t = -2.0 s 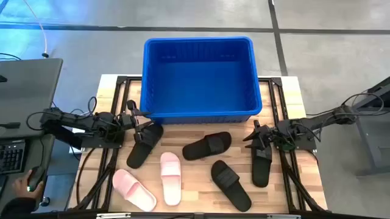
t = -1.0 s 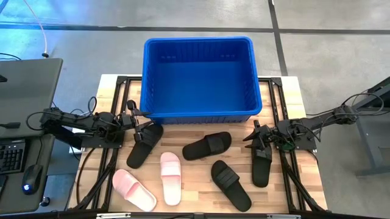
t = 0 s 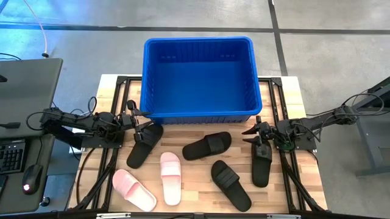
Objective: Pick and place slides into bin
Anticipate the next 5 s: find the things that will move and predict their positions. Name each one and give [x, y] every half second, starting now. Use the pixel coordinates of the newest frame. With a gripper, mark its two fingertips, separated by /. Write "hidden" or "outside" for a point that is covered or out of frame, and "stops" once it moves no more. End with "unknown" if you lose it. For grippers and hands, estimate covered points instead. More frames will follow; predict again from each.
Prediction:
robot's left gripper: [154, 114]/[156, 120] [154, 114]/[156, 120] [154, 113]/[155, 120] [149, 115]/[149, 123] [143, 98]/[142, 107] [151, 101]/[149, 110] [164, 111]/[162, 119] stops
robot's right gripper: [242, 140]/[242, 135] [242, 139]/[242, 134] [247, 125]/[246, 121] [245, 124]/[243, 118] [222, 127]/[221, 121] [201, 151]/[202, 146] [209, 161]/[212, 157] [211, 149]/[215, 146] [213, 147]/[217, 145] [209, 147]/[213, 144] [207, 145]/[211, 142]

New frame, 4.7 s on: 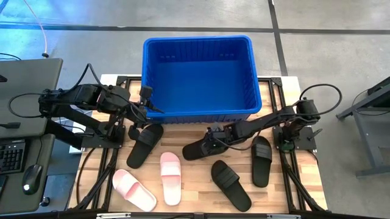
black slide sandal: [145, 145] [145, 145] [145, 145] [145, 145] [145, 145] [145, 145] [145, 145] [145, 145] [151, 142] [160, 129] [168, 89]
robot's left gripper: [164, 114]/[162, 122] [165, 113]/[163, 121] [165, 113]/[163, 121] [166, 129]/[163, 136] [147, 144]/[144, 150] [139, 143]/[139, 149] [141, 139]/[142, 145] [143, 135]/[144, 140] [142, 146]/[142, 146] [157, 107]/[157, 108] [163, 59]/[164, 59]
robot's right gripper: [207, 145]/[212, 142] [207, 147]/[211, 143] [212, 146]/[216, 144] [210, 150]/[214, 147] [201, 153]/[204, 148] [201, 153]/[204, 147] [201, 151]/[203, 146] [199, 150]/[202, 144] [198, 149]/[201, 144] [198, 151]/[201, 146] [197, 148]/[201, 143]

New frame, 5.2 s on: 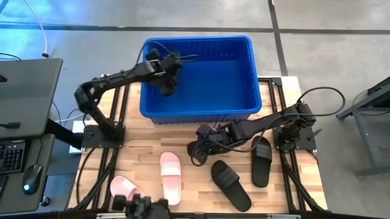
black slide sandal: [171, 73] [168, 74] [169, 80] stops
black slide sandal: [261, 161] [261, 161] [261, 161] [261, 161] [261, 161] [261, 161] [261, 160] [260, 158] [252, 160] [244, 162] [225, 134]
robot's left gripper: [163, 63]/[163, 63] [160, 65]/[161, 66] [165, 72]/[166, 76] [164, 61]/[166, 69] [176, 68]/[176, 76] [183, 107]/[180, 114] [183, 127]/[180, 135] [182, 130]/[180, 138] [182, 130]/[181, 138] [185, 131]/[184, 139] [174, 112]/[175, 121]
robot's right gripper: [197, 146]/[201, 141] [197, 144]/[201, 139] [198, 144]/[202, 140] [199, 146]/[203, 141] [214, 161]/[219, 156] [238, 180]/[243, 176] [268, 168]/[272, 164] [267, 150]/[270, 146] [265, 150]/[265, 149] [249, 168]/[249, 168] [236, 88]/[236, 88]

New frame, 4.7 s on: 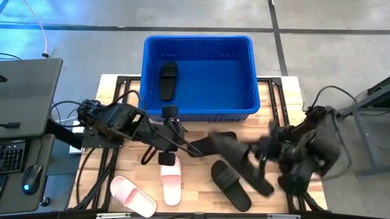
black slide sandal: [241, 162] [214, 115] [187, 68] [186, 75] [189, 82] [187, 81] stops
robot's left gripper: [188, 133]/[188, 142] [166, 97]/[168, 106] [156, 81]/[159, 90] [154, 69]/[157, 78] [156, 72]/[158, 80] [157, 75]/[159, 83] [158, 78]/[160, 86] [161, 86]/[162, 95] [166, 93]/[166, 101] [185, 117]/[184, 125] [193, 132]/[192, 140]
robot's right gripper: [241, 142]/[241, 141] [226, 68]/[226, 68] [194, 57]/[194, 57] [192, 64]/[192, 64] [193, 74]/[193, 73] [188, 71]/[193, 67] [184, 79]/[188, 74] [185, 69]/[190, 64] [197, 75]/[202, 68] [220, 97]/[225, 89] [230, 142]/[230, 132]

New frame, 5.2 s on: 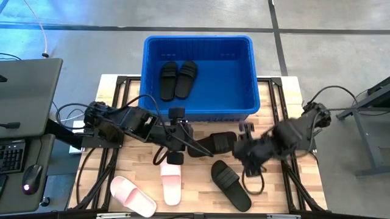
black slide sandal: [231, 186] [231, 186] [231, 186] [231, 186] [228, 183] [222, 181] [216, 182] [209, 155] [207, 94] [209, 71] [206, 77]
robot's left gripper: [193, 133]/[193, 141] [194, 134]/[193, 142] [194, 134]/[193, 142] [194, 130]/[194, 139] [194, 130]/[194, 138] [194, 130]/[194, 138] [195, 128]/[194, 137] [189, 112]/[189, 122] [183, 93]/[185, 103] [165, 62]/[171, 71] [152, 54]/[158, 62]
robot's right gripper: [236, 156]/[235, 146] [241, 186]/[238, 178] [236, 190]/[233, 184] [234, 185]/[231, 178] [228, 176]/[226, 171] [222, 179]/[222, 179] [215, 178]/[215, 178] [214, 140]/[215, 140] [216, 73]/[216, 73] [212, 59]/[212, 59] [210, 68]/[210, 68]

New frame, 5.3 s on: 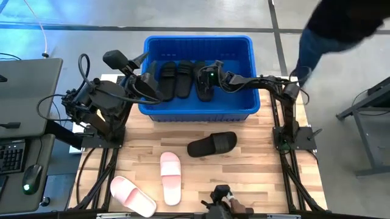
robot's left gripper: [148, 52]/[155, 60] [148, 52]/[154, 60] [148, 52]/[155, 60] [156, 56]/[162, 65] [164, 63]/[169, 72] [185, 108]/[184, 117] [208, 137]/[204, 141] [214, 148]/[210, 152] [221, 151]/[216, 154] [216, 145]/[212, 148] [222, 134]/[218, 138]
robot's right gripper: [206, 75]/[207, 73] [209, 72]/[213, 66] [204, 71]/[208, 64] [203, 79]/[207, 73] [196, 74]/[201, 66] [207, 74]/[212, 65] [214, 82]/[217, 75] [215, 97]/[218, 90] [223, 100]/[225, 92] [225, 103]/[226, 94] [224, 104]/[226, 95]

